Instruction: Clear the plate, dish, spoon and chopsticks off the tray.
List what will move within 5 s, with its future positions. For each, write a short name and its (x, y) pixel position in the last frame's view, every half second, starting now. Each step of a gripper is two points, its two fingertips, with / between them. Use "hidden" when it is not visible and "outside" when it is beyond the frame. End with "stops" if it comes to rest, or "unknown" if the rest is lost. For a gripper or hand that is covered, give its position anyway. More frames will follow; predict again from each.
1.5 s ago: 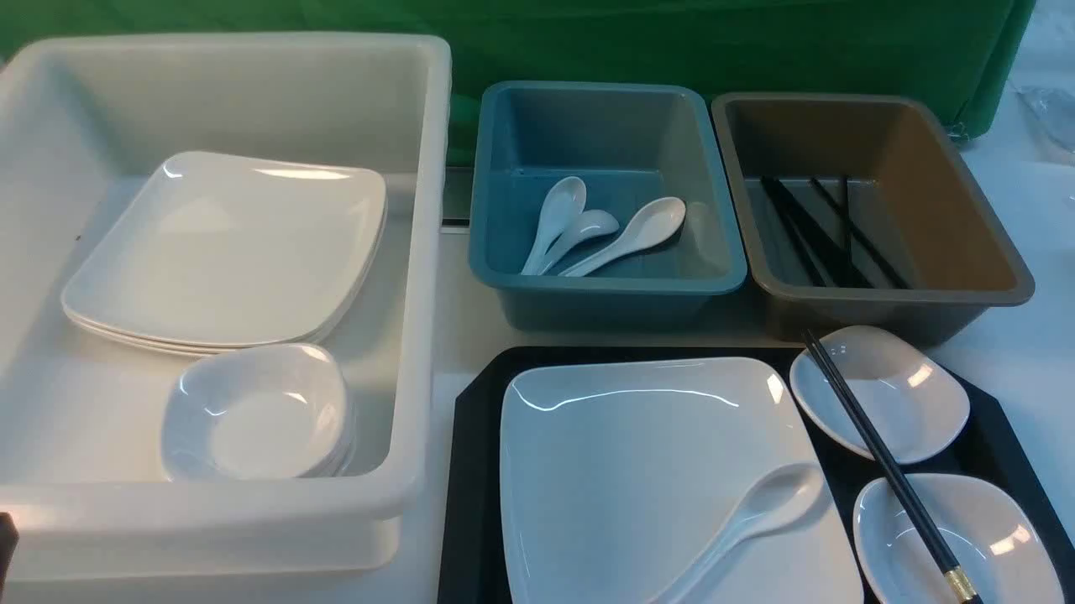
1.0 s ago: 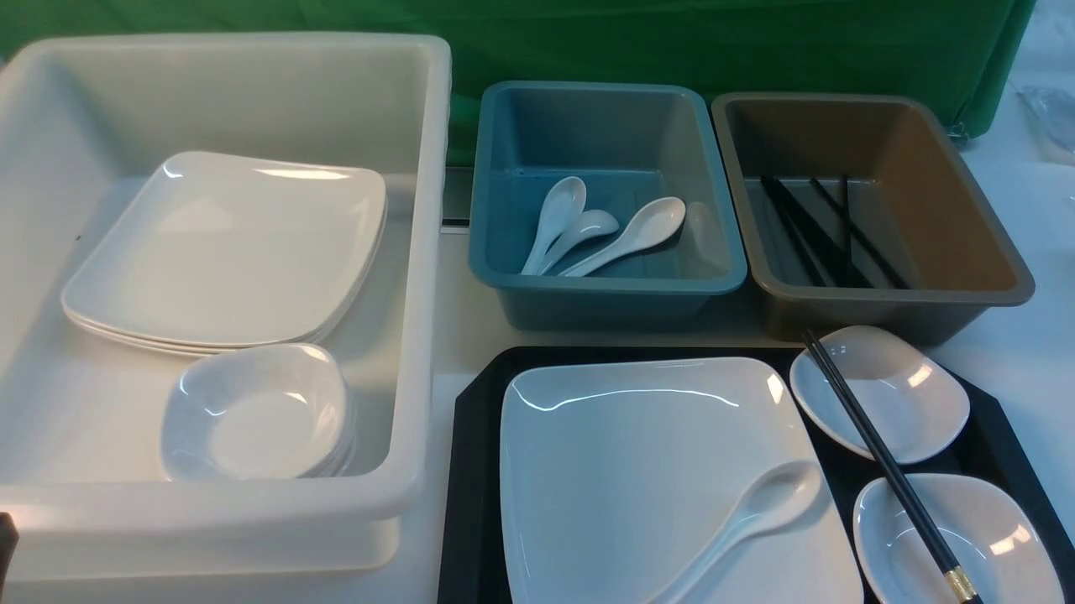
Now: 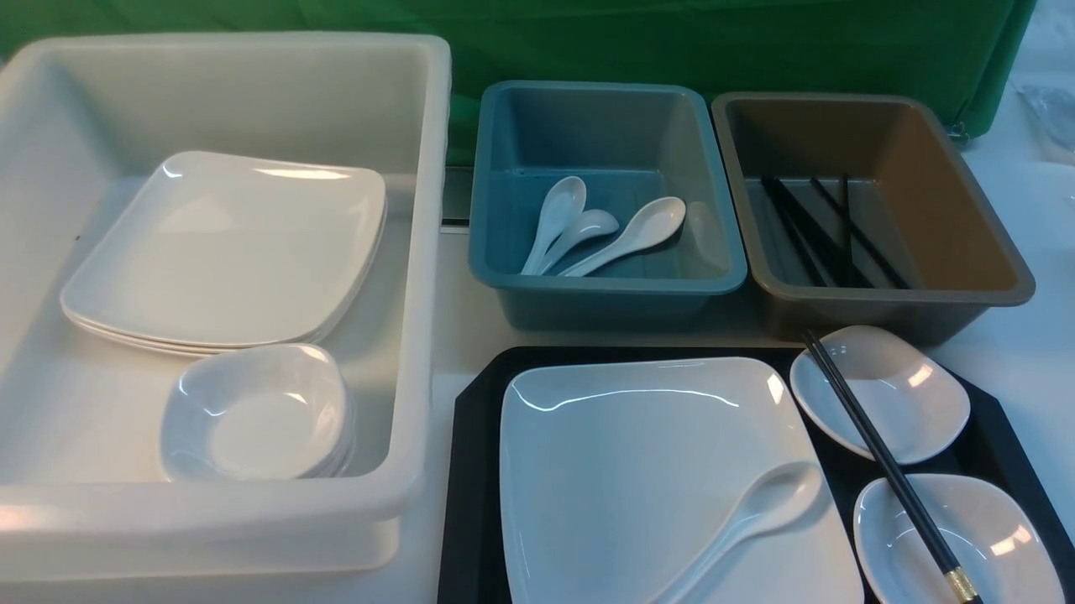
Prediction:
black chopsticks with gold band: (895, 471) (895, 471) (895, 471) (899, 471) (905, 471) (911, 471) (951, 325) (892, 162) (825, 211) (813, 234) (813, 235)
robot's left gripper: outside outside outside/(1, 347) (164, 414)/(167, 414) (163, 429)/(166, 429) (160, 412)/(163, 412) (156, 394)/(159, 394) (154, 386)/(157, 386) (126, 390)/(127, 390) (290, 209)/(290, 209) (651, 413)/(651, 413)
robot's right gripper: outside outside outside (965, 338)/(990, 333) (837, 417)/(891, 403) (859, 429)/(865, 427) (894, 327)/(902, 325) (880, 24)/(887, 23) (818, 167)/(845, 166) (937, 119)/(941, 119) outside

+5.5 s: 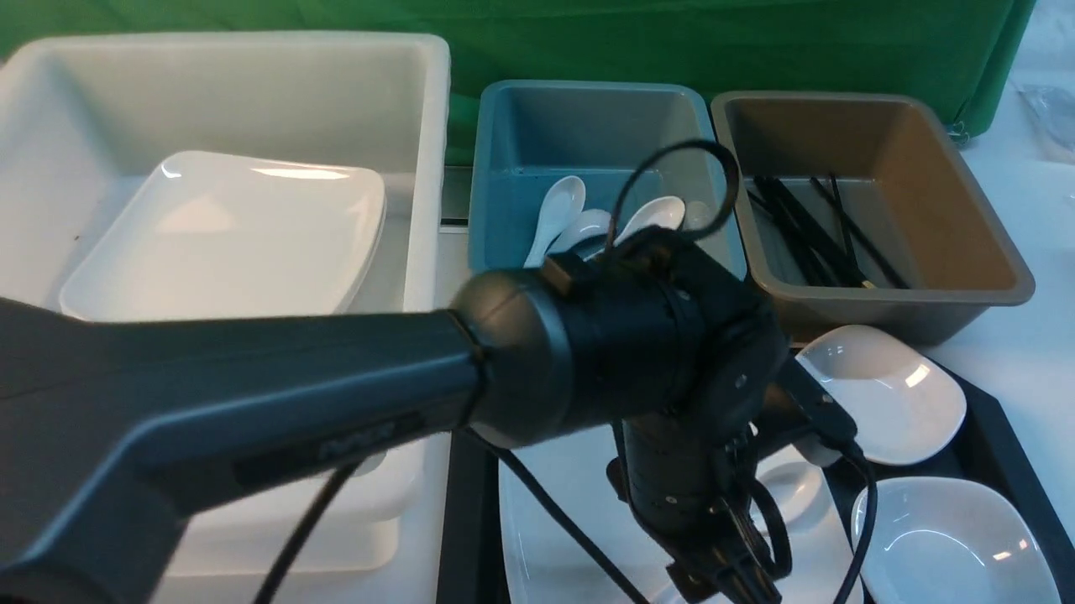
white soup spoon: (742, 528) (749, 534) (778, 497) (713, 128) (651, 199) (606, 238) stops
small white dish: (954, 554) (954, 554) (954, 554) (954, 554) (954, 554) (954, 554) (954, 554) (954, 554) (958, 552) (794, 477) (516, 354)
robot's left gripper: (677, 530)/(710, 581) (693, 552)/(721, 598) (710, 515)/(711, 518) (697, 146)/(699, 148) (584, 157)/(596, 164) (538, 113)/(552, 119) (405, 141)/(406, 141) (299, 304)/(301, 305) (278, 285)/(280, 285) (251, 266)/(253, 266) outside
robot's right gripper: outside outside outside outside outside outside outside/(1013, 575) outside/(930, 592) outside (950, 535)/(957, 528) (787, 182)/(795, 174)

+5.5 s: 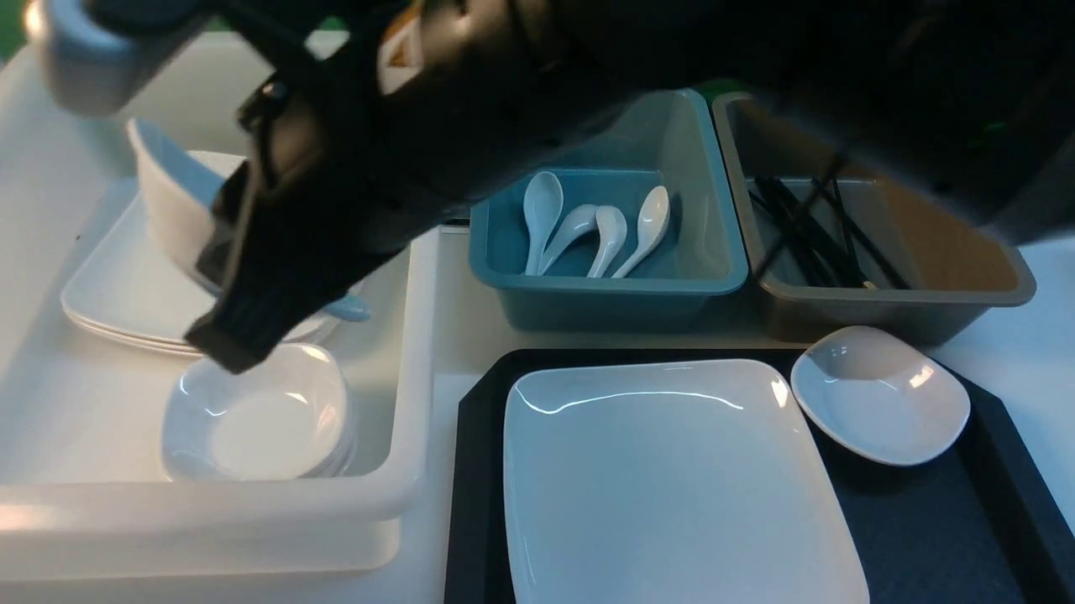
small white dish: (239, 232) (242, 313) (245, 395) (249, 410) stops
small white dish: (878, 394) (878, 394) (878, 394) (878, 394) (878, 394) (878, 394) (887, 395) (907, 396) (896, 309) (520, 172) (336, 248)
robot's left gripper: outside outside outside outside (73, 441)/(75, 442) (174, 439)/(177, 439) (169, 412)/(171, 412) (159, 407)/(161, 408) (152, 392)/(155, 393) (42, 379)/(45, 379) (9, 383)/(12, 382)
robot's right gripper: (221, 255)/(229, 244) (206, 380)/(211, 370) (208, 435)/(227, 390) (181, 378)/(229, 303) (732, 154)/(738, 148) (943, 423)/(1012, 393) (868, 477)/(921, 432) (861, 454)/(881, 436) (878, 361)/(885, 356) (495, 139)/(503, 130) (233, 348)/(239, 339)

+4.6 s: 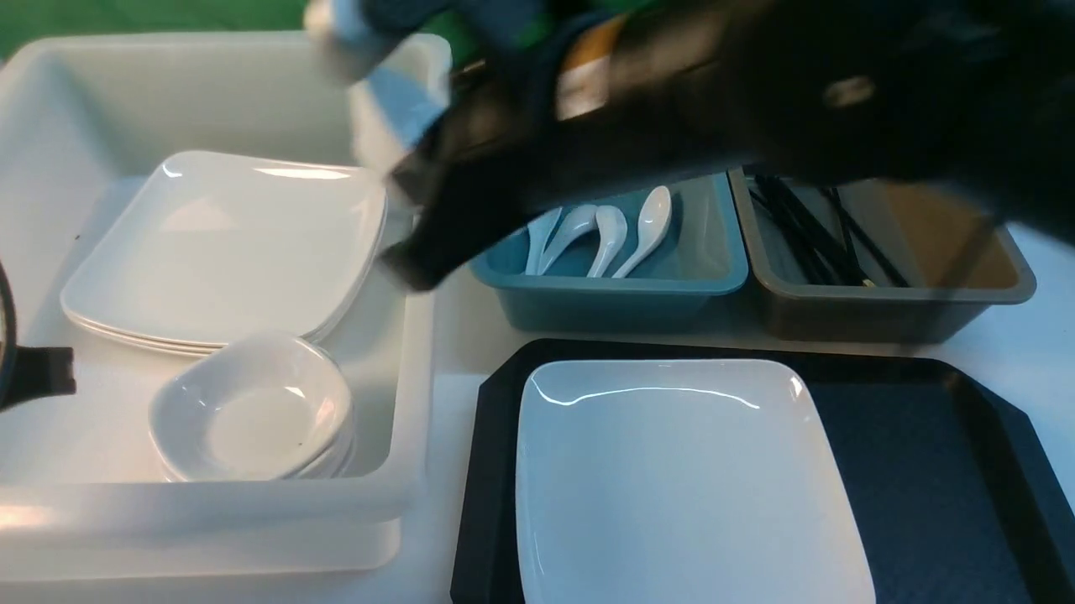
small white dish: (427, 143) (313, 275) (245, 362) (245, 381) (245, 400) stops
large white square plate: (687, 502) (687, 502) (687, 502) (687, 502) (687, 502) (687, 502) (687, 502) (678, 482) (663, 448) (701, 363) (708, 248)
black serving tray: (771, 507) (771, 507) (771, 507) (771, 507) (771, 507) (771, 507) (771, 507) (760, 507) (741, 508) stops
robot's left gripper: (15, 380)/(18, 380) (9, 383)/(12, 383) (20, 386)/(23, 386) (19, 386)/(22, 386) (189, 363)/(191, 363) (280, 356)/(282, 358) (322, 365)/(324, 366) (318, 373)/(319, 374) (293, 380)/(295, 381) (256, 366)/(258, 367) (113, 329)/(115, 330)
robot's right gripper: (399, 176)/(407, 167) (230, 375)/(236, 366) (205, 409)/(237, 365) (204, 364)/(251, 312) (877, 94)/(881, 92) (926, 475)/(954, 476) (827, 570)/(892, 582) (792, 588)/(814, 590) (819, 513)/(829, 512) (884, 400)/(891, 400) (903, 266)/(909, 267)

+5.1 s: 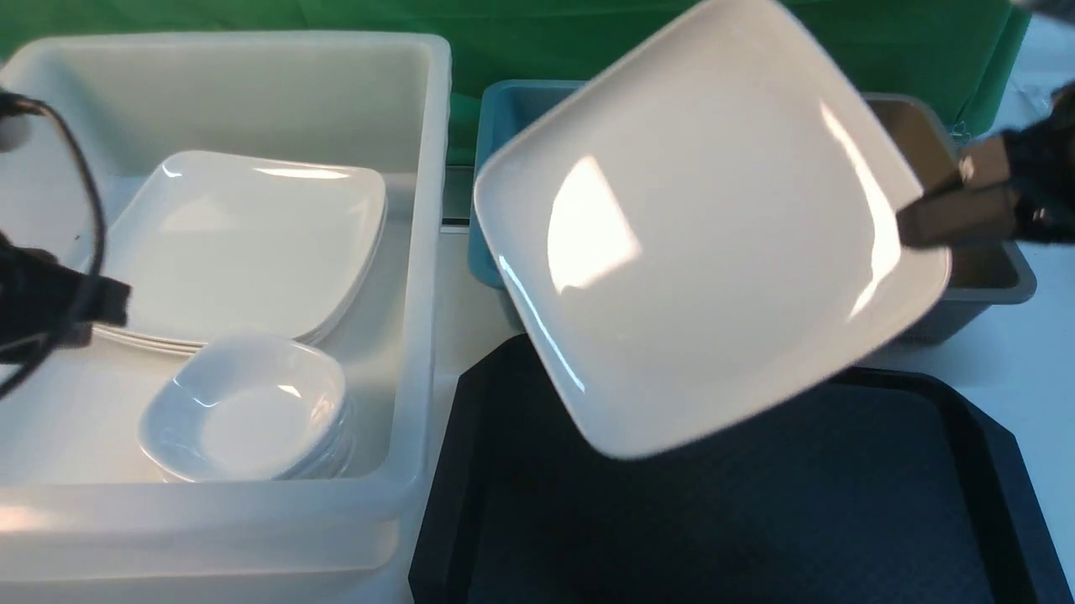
large white square plate: (709, 225) (514, 100) (327, 16) (228, 85) (216, 132) (221, 154) (228, 178) (243, 209) (250, 233) (251, 253) (208, 240)
robot's left gripper: (85, 325)/(87, 326) (71, 299)/(73, 299) (70, 248)/(72, 247) (58, 237)/(61, 237) (49, 239)/(52, 239) (48, 239)/(50, 239) (45, 235)/(47, 235) (42, 234)/(45, 234) (44, 248)/(47, 248) (66, 321)/(68, 321) (65, 323)/(67, 323)
robot's right gripper: (911, 220)/(918, 221) (767, 44)/(772, 49) (490, 34)/(496, 38) (372, 147)/(379, 152) (356, 175)/(366, 182) (354, 176)/(366, 183) (355, 174)/(367, 182) (356, 166)/(372, 177) (359, 159)/(374, 172) (388, 106)/(402, 123) (415, 74)/(432, 87)

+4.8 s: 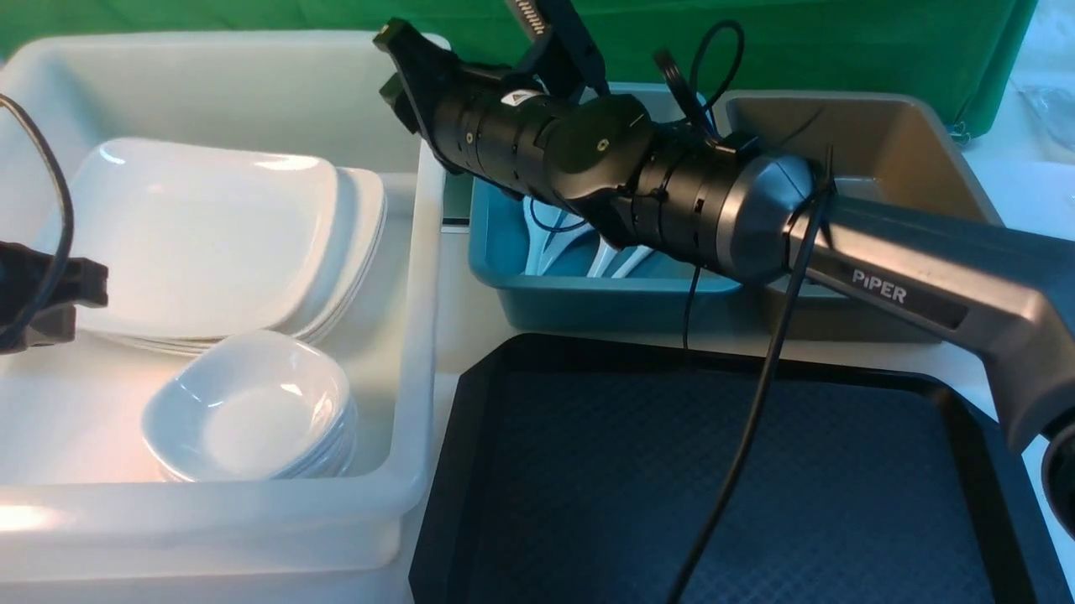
large white square plate: (197, 238) (225, 242) stops
robot's left gripper: (65, 322)/(67, 322) (74, 303)/(76, 303) (149, 214)/(151, 214) (223, 206)/(225, 207) (7, 344)/(10, 345) (2, 366)/(4, 367) outside outside/(1, 515) (2, 532)/(6, 532) stops
robot's right gripper: (403, 81)/(424, 105) (588, 49)/(591, 49) outside outside outside outside outside outside outside outside outside

